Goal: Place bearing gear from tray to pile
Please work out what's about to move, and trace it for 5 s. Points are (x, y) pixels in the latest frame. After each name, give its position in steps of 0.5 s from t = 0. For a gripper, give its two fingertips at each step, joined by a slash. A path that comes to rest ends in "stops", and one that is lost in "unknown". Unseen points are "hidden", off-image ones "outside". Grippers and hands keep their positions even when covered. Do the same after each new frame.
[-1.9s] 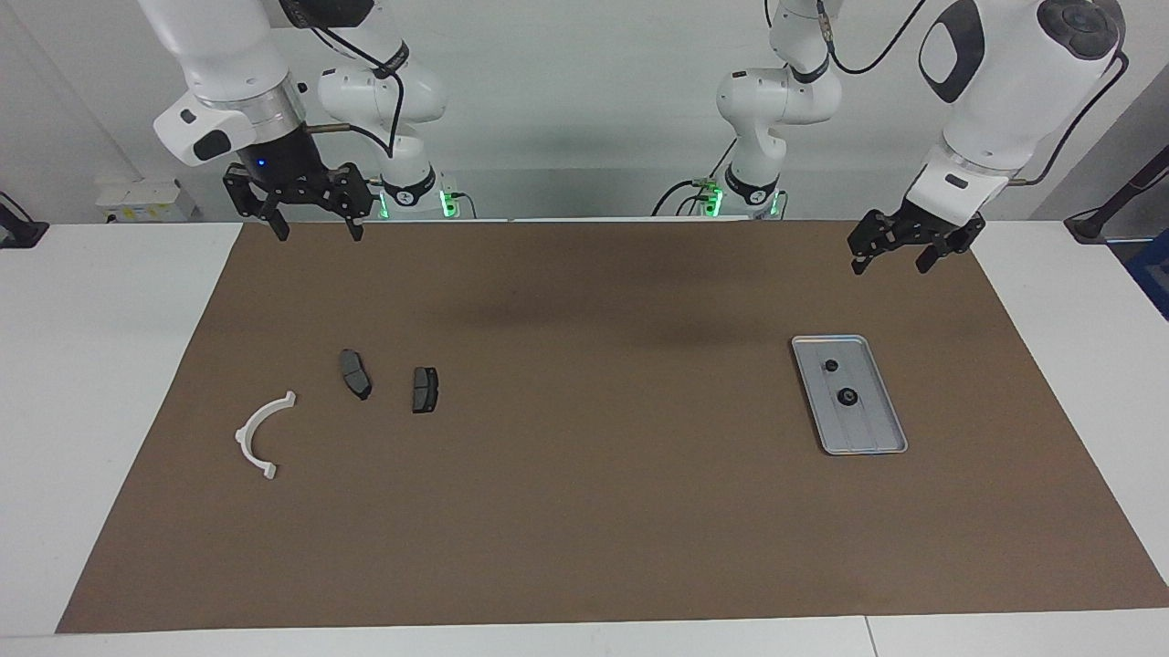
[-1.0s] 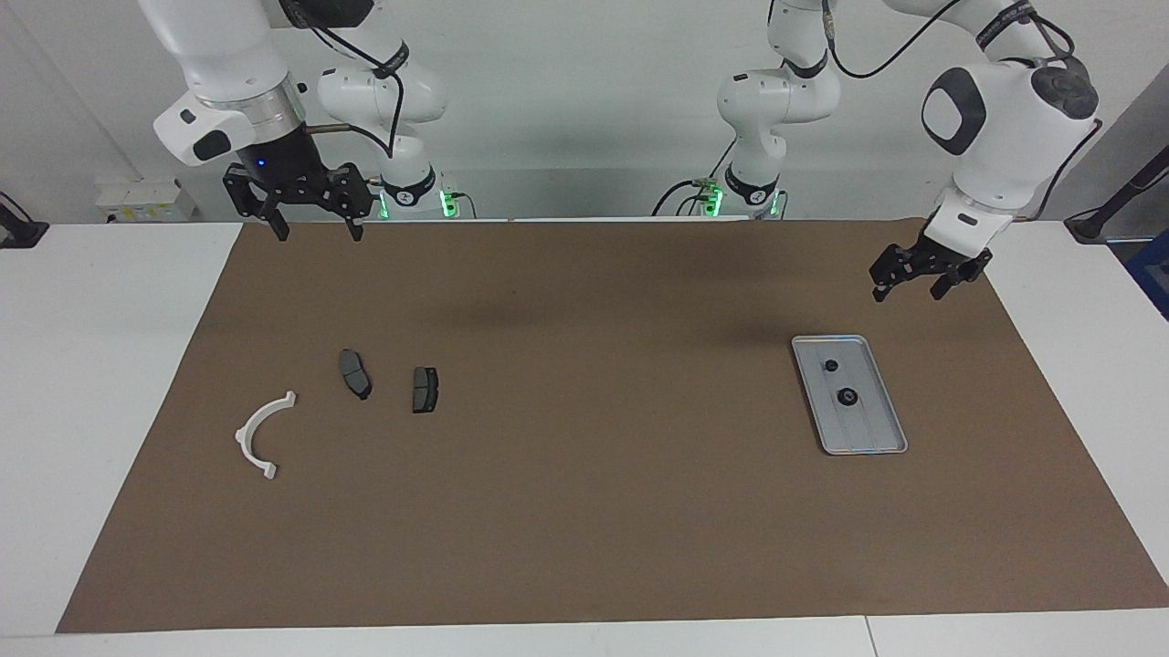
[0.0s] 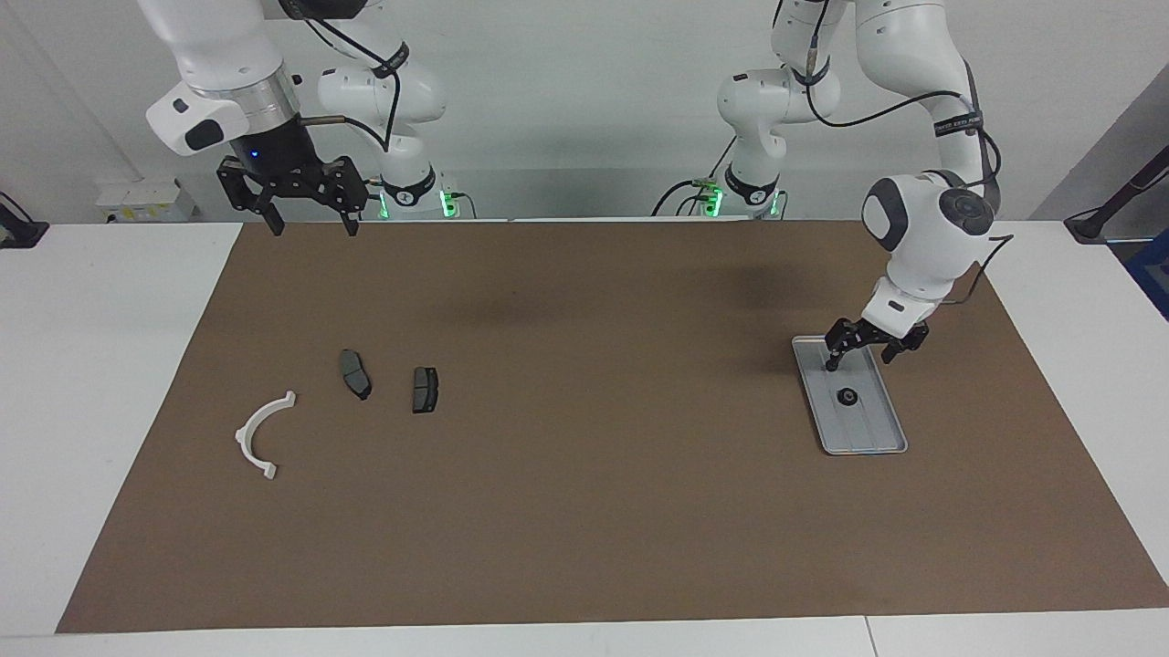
small black bearing gear: (831, 365) (831, 365) (831, 365) (831, 365) (831, 365) (764, 359) (679, 353) (619, 370) (619, 377) stops
robot's left gripper: (826, 367)/(874, 365) (816, 366)/(862, 364) (814, 364)/(856, 362) (819, 367)/(848, 365) (827, 369)/(838, 368) (829, 368)/(840, 366) (660, 347)/(672, 343) (613, 375)/(624, 371) (615, 382)/(626, 378) (613, 386)/(623, 382) (600, 388)/(633, 376)
robot's right gripper: (281, 230)/(350, 231) (282, 231)/(351, 232) (305, 282)/(369, 282) (334, 353)/(391, 353) (341, 366)/(396, 366) stops

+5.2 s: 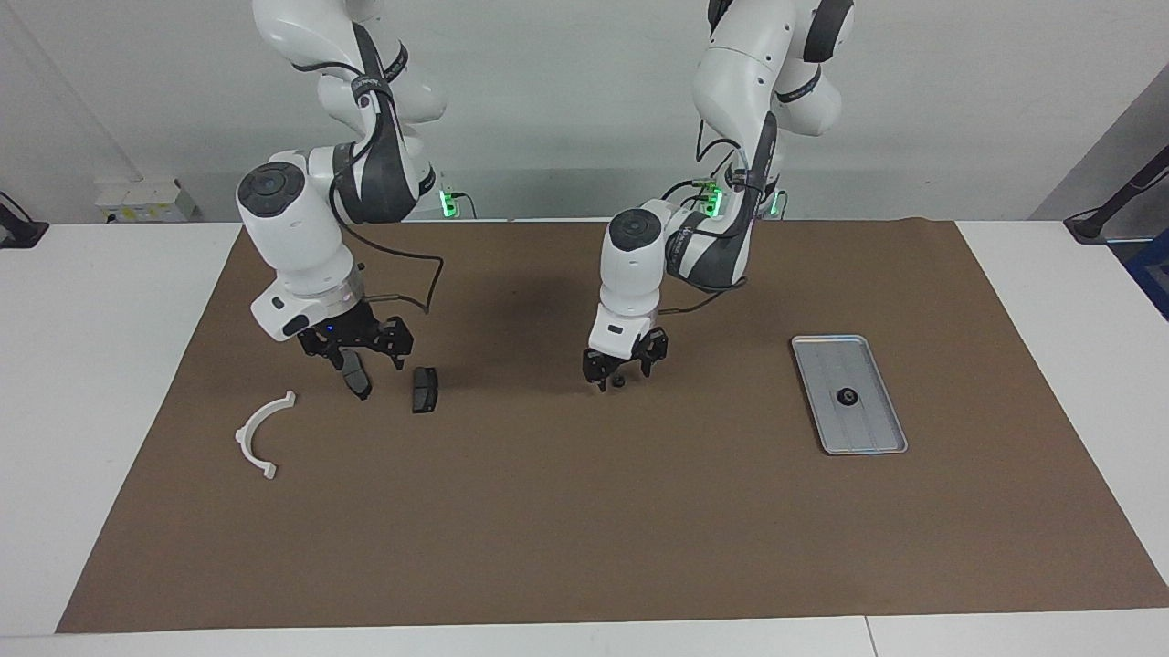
small black bearing gear: (619, 381) (619, 381) (619, 381) (619, 381) (619, 381) (619, 381) (619, 381) (585, 380) (530, 378) hidden (324, 444)
large black bearing gear: (848, 396) (848, 396) (848, 396) (848, 396) (848, 396) (850, 397) (856, 399) (865, 395) (849, 390) (685, 370) (616, 380)
robot's left gripper: (603, 391)/(643, 377) (774, 411)/(820, 398) (851, 405)/(896, 398) (832, 394)/(874, 387) (825, 392)/(866, 385) (830, 395)/(852, 391) (842, 395)/(856, 393) (859, 385)/(873, 383) (846, 385)/(860, 383) (662, 358)/(675, 353) (603, 380)/(616, 375)
robot's right gripper: (342, 366)/(398, 366) (373, 360)/(427, 364) (503, 340)/(551, 352) (570, 349)/(616, 367) (589, 368)/(633, 389) (596, 374)/(635, 392) (607, 386)/(621, 394) (608, 387)/(618, 392) (502, 375)/(514, 379) (343, 399)/(358, 399) (326, 448)/(340, 445)

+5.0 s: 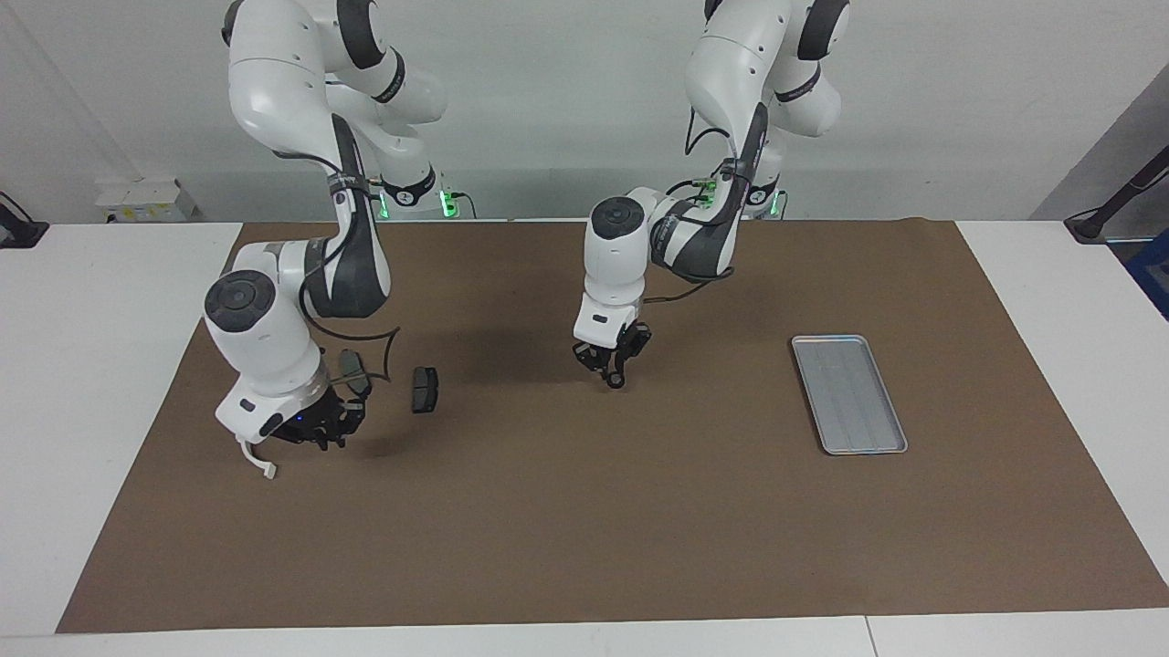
small black bearing gear: (323, 442) (336, 469) stops
large black bearing gear: (616, 380) (617, 383) (617, 385) (617, 385) (617, 385) (617, 385) (617, 385) (617, 385) (619, 385) (592, 388) (506, 402)
robot's left gripper: (603, 378)/(615, 373) (605, 383)/(618, 378) (606, 384)/(618, 380) (596, 381)/(640, 365) (778, 330)/(833, 314) (905, 290)/(965, 281) (886, 275)/(945, 268) (877, 267)/(936, 260) (872, 252)/(930, 247) stops
robot's right gripper: (325, 445)/(339, 443) (329, 479)/(342, 476) (320, 477)/(351, 471) (329, 426)/(389, 416) (482, 357)/(536, 369) (572, 344)/(618, 363) (597, 370)/(641, 390) (599, 374)/(642, 393) (609, 382)/(634, 394) (598, 386)/(614, 394) (490, 397)/(511, 402)

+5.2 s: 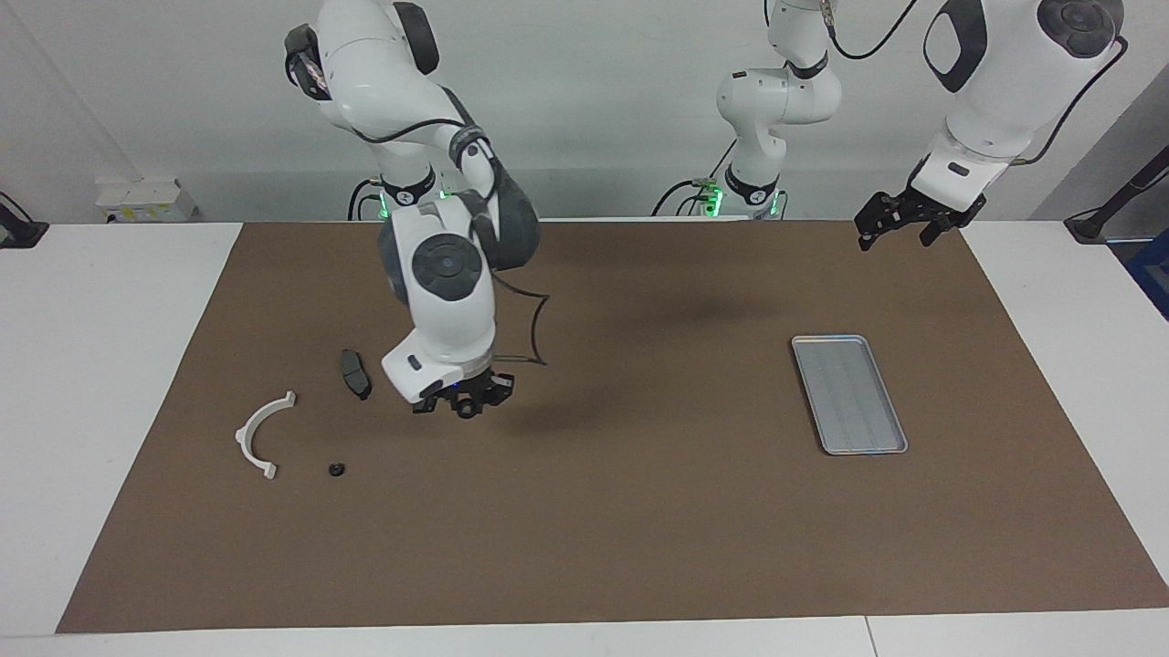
large black bearing gear: (466, 409) (396, 458) (391, 471) stops
robot's right gripper: (439, 411)/(461, 413) (380, 460)/(401, 458) (380, 471)/(401, 469) (369, 470)/(413, 465) (350, 468)/(406, 463) (319, 364)/(382, 362) (298, 209)/(366, 208) (302, 187)/(369, 186) (298, 197)/(365, 195) (296, 221)/(361, 220) (293, 213)/(359, 213)

